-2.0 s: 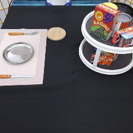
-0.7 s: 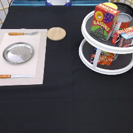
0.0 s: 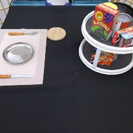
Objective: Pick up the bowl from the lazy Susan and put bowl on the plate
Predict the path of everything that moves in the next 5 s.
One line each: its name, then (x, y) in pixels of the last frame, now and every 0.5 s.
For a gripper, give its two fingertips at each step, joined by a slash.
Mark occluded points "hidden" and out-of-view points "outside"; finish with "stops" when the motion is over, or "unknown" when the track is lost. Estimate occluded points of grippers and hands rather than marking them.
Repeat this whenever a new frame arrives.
black bowl: (121, 12) (121, 12) (121, 12) (121, 12) (121, 12) (117, 12) (113, 12) (108, 13) (106, 14) stops
red raisins box: (105, 22) (105, 22) (105, 22) (105, 22) (104, 23) (108, 24) (112, 26) (120, 28) (124, 28) stops
green canister with yellow lid: (107, 16) (107, 16) (107, 16) (107, 16) (107, 17) (107, 18) (108, 20) (111, 22) (113, 23) stops
gripper: (73, 2)/outside (77, 8)/(92, 0) (78, 18)/(92, 9) (79, 25)/(93, 17) (79, 29)/(92, 22) (79, 31)/(93, 24) (79, 35)/(93, 28) (80, 39)/(94, 32) (79, 39)/(94, 31) (77, 31)/(91, 22) (76, 32)/(90, 24)

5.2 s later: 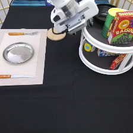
black bowl: (106, 14) (104, 16) (103, 17) (101, 18) stops
red raisins box: (124, 28) (127, 28) (129, 29) (132, 29) stops
green canister with yellow lid: (113, 23) (116, 24) (119, 24) (121, 25) stops
gripper: (76, 34)/(90, 27) (77, 37)/(91, 30) (79, 42)/(94, 35) (82, 42)/(97, 34) (76, 35)/(92, 25) (76, 22)/(94, 12) (77, 19)/(94, 11) (77, 17)/(93, 9) (80, 15)/(96, 8) (78, 17)/(94, 12) (81, 16)/(97, 11)

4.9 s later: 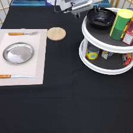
black bowl: (101, 18) (101, 18) (101, 18) (101, 18) (102, 16) (89, 9) (71, 7) (53, 10) (40, 15) (27, 21) (14, 26)
gripper: (80, 17)/(96, 11) (81, 16)/(97, 11) (81, 18)/(96, 13) (86, 16)/(91, 15) (87, 16)/(87, 16) (75, 6)/(75, 6) (54, 6)/(54, 6) (41, 7)/(41, 7) (32, 10)/(32, 10) (25, 16)/(25, 16) (18, 20)/(18, 20)

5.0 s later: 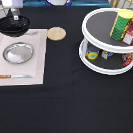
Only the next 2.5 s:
black bowl: (14, 26) (8, 33) (14, 43) (18, 47) (18, 49) (17, 49)
gripper: (18, 20)/(18, 20) (14, 28)/(14, 28) (20, 36)/(20, 36) (23, 41)/(23, 41) (22, 41)/(22, 42) (23, 30)/(20, 37)

